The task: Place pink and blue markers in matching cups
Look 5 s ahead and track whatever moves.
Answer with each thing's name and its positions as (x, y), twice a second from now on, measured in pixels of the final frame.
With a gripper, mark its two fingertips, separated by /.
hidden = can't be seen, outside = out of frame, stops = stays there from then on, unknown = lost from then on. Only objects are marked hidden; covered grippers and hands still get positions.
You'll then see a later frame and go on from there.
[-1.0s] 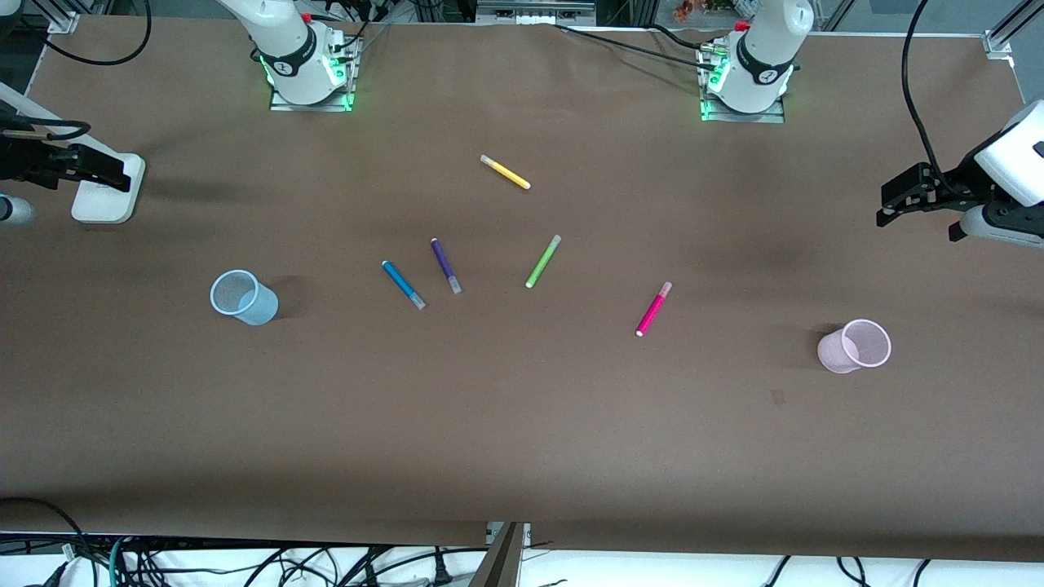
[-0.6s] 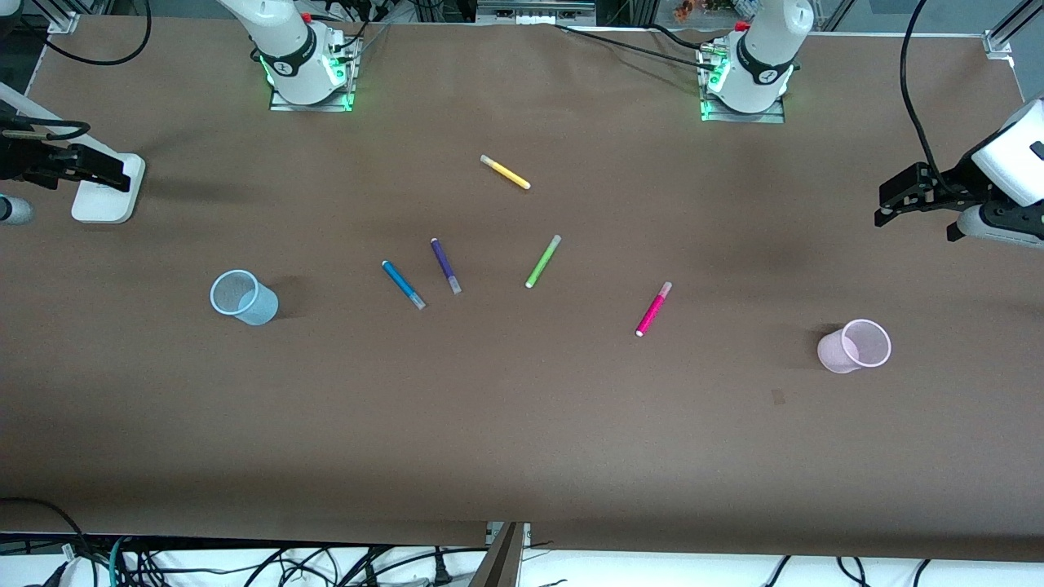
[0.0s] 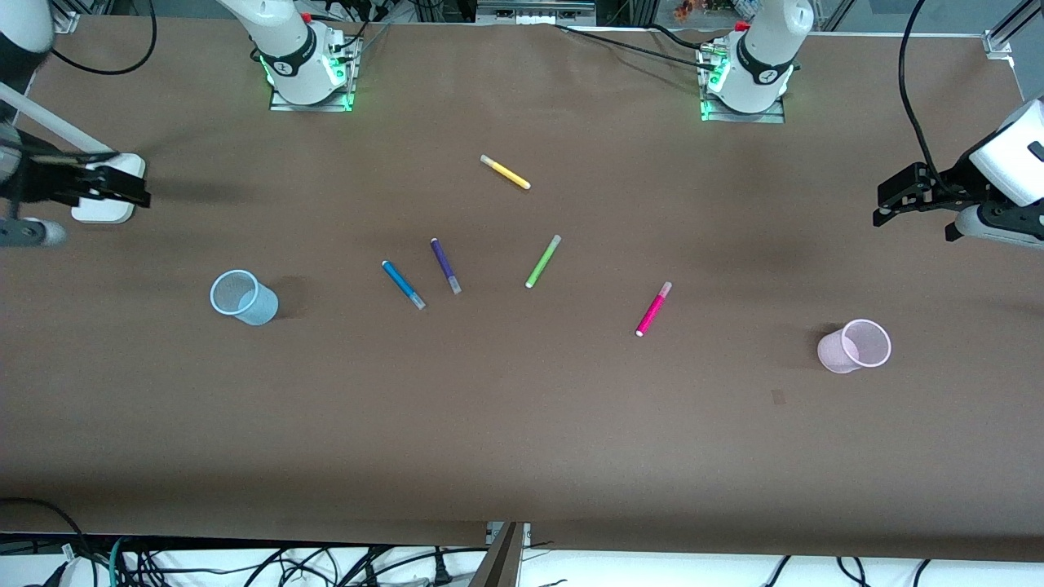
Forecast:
blue marker: (403, 284) (403, 284) (403, 284) (403, 284) hidden hidden hidden hidden hidden hidden (231, 286)
robot's left gripper: (877, 220)/(943, 234) (830, 251)/(892, 263) (716, 297)/(766, 308) (654, 302)/(697, 315) (636, 290)/(675, 304) (647, 290)/(666, 297) (666, 293)/(673, 295) (754, 285)/(763, 289) (888, 284)/(897, 291) (937, 302)/(945, 309) (918, 312)/(925, 320)
robot's right gripper: (82, 202)/(147, 203) (215, 266)/(271, 255) (312, 305)/(360, 288) (375, 310)/(416, 290) (390, 307)/(428, 287) (392, 307)/(427, 289) (407, 303)/(414, 299) (393, 316)/(400, 311) (306, 306)/(310, 298) (254, 290)/(254, 281) (238, 284)/(235, 275)

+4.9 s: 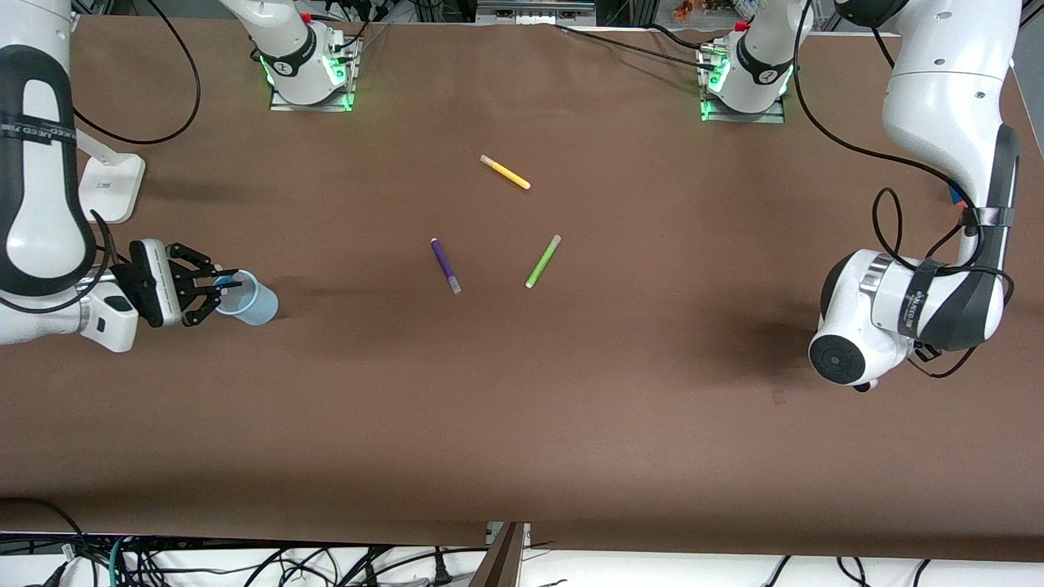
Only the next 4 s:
robot's left gripper: (918, 312)/(925, 319) (899, 311)/(915, 329) (876, 292)/(922, 330) (833, 261)/(895, 285) (874, 240)/(941, 255) (859, 245)/(923, 259) (861, 242)/(925, 257) (858, 235)/(922, 254) (856, 234)/(920, 246)
robot's right gripper: (238, 283)/(236, 274) (242, 288)/(239, 279) (249, 291)/(245, 280) (225, 310)/(222, 264) (197, 308)/(218, 270) (197, 294)/(241, 279) (176, 253)/(233, 249) (98, 176)/(164, 175) (96, 168)/(162, 169)

